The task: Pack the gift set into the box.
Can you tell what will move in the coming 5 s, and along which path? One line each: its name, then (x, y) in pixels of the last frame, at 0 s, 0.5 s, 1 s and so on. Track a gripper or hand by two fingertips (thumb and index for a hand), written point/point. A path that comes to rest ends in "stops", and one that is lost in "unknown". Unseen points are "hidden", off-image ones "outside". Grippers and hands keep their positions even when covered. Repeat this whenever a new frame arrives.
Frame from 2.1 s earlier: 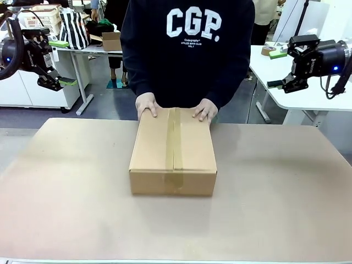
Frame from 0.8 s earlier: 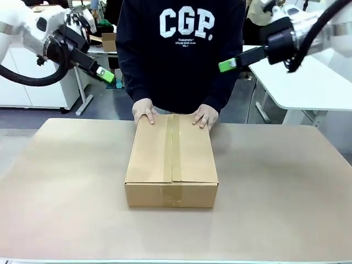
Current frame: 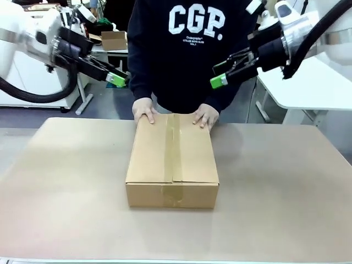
hand on the left: (152, 122)/(136, 125) (152, 122)/(136, 126) (152, 123)/(137, 126) (152, 123)/(136, 126) (152, 123)/(136, 126) (152, 123)/(136, 126) (162, 119)/(149, 123) (187, 110)/(182, 114) outside outside (202, 111)/(197, 116)
hand on the right: (194, 123)/(202, 127) (194, 123)/(202, 127) (194, 123)/(202, 127) (194, 123)/(202, 127) (194, 124)/(202, 127) (194, 124)/(202, 127) (198, 120)/(204, 124) (209, 109)/(211, 116) outside (240, 92)/(236, 98) (260, 61)/(264, 61)
robot's left gripper: (126, 86)/(130, 79) (139, 134)/(144, 115) (144, 159)/(153, 144) (144, 159)/(153, 145) (146, 161)/(154, 143) stops
robot's right gripper: (212, 75)/(210, 86) (200, 110)/(199, 130) (191, 138)/(191, 157) (191, 138)/(191, 156) (191, 144)/(191, 160) stops

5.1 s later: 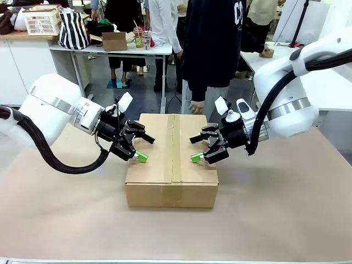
roll of brown packing tape: (267, 53) (267, 45) (219, 47) (210, 56) (203, 61) (195, 64) (188, 67) (191, 71) (190, 72) (181, 75) (179, 82)
hand on the left: (202, 111)/(197, 116) (219, 92)/(219, 98) (212, 34)/(217, 33) (200, 41)/(205, 43) (192, 45)/(196, 46) (184, 49)/(187, 49) (177, 52)/(178, 51) (177, 57)/(179, 58) (178, 58)/(177, 61) (178, 59)/(175, 64) (175, 80)/(178, 83)
hand on the right: (265, 53)/(271, 51) (263, 42)/(264, 49) (218, 35)/(213, 48) (212, 47)/(215, 53) (205, 52)/(209, 55) (197, 54)/(201, 57) (189, 56)/(193, 59) (192, 58)/(196, 62) (192, 60)/(196, 68) (186, 58)/(186, 66) (177, 63)/(186, 75)

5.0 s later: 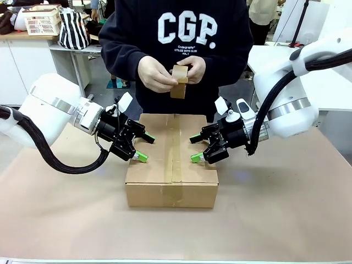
roll of brown packing tape: (179, 82) (180, 85) (174, 111) (175, 121) (175, 124) (176, 124) (175, 122) (174, 112) (174, 107) (175, 103) (174, 98)
hand on the left: (175, 80)/(178, 83) (179, 89)/(181, 94) (170, 167)/(167, 171) (171, 187)/(168, 191) (171, 193)/(168, 197) (172, 197)/(166, 211) (194, 162)/(180, 184) (189, 154)/(179, 174) (185, 148)/(179, 166) (184, 140)/(178, 157) (183, 133)/(176, 149)
hand on the right: (177, 63)/(186, 75) (177, 64)/(187, 79) (169, 98)/(183, 111) (172, 109)/(184, 121) (173, 113)/(184, 125) (174, 113)/(184, 125) (173, 108)/(184, 121) (171, 101)/(182, 113) (172, 97)/(182, 108) (173, 93)/(183, 104) (172, 91)/(181, 100)

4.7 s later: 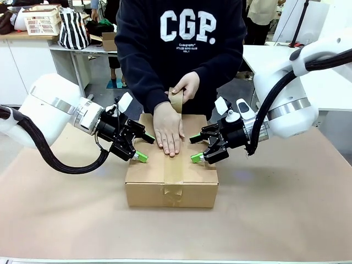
roll of brown packing tape: (175, 101) (173, 96) (174, 103) (175, 109) (176, 111) (189, 114) (211, 120) hidden hidden hidden hidden
hand on the left: (183, 136)/(177, 153) (183, 131)/(176, 146) (183, 131)/(177, 143) (182, 125)/(178, 136) (180, 120)/(180, 128) (180, 117)/(181, 123) (183, 114)/(180, 119) outside outside outside outside
hand on the right: (174, 92)/(183, 102) (171, 90)/(180, 99) (172, 99)/(181, 106) (173, 106)/(181, 112) (173, 107)/(182, 114) (185, 109)/(194, 116) (208, 113)/(213, 120) outside outside outside outside
robot's left gripper: (147, 160)/(155, 142) (147, 160)/(155, 142) (147, 160)/(155, 142) (147, 160)/(155, 142) (147, 160)/(155, 142) (147, 160)/(155, 142) (147, 160)/(155, 142) (147, 160)/(155, 142) (147, 160)/(155, 142) (147, 160)/(155, 142) (141, 138)/(148, 122)
robot's right gripper: (190, 143)/(191, 159) (190, 143)/(191, 159) (190, 143)/(191, 159) (190, 143)/(191, 159) (190, 143)/(191, 159) (190, 143)/(191, 160) (190, 143)/(191, 160) (190, 143)/(191, 159) (190, 143)/(191, 159) (190, 143)/(191, 159) (202, 131)/(200, 140)

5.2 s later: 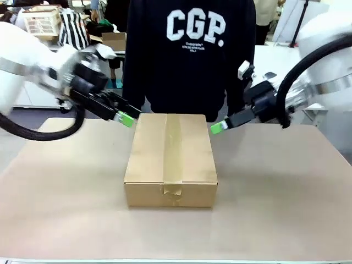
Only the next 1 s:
robot's left gripper: (135, 126)/(142, 116) (90, 117)/(95, 126) (65, 102)/(71, 116)
robot's right gripper: (213, 131)/(211, 132) (265, 115)/(267, 105) (287, 112)/(289, 101)

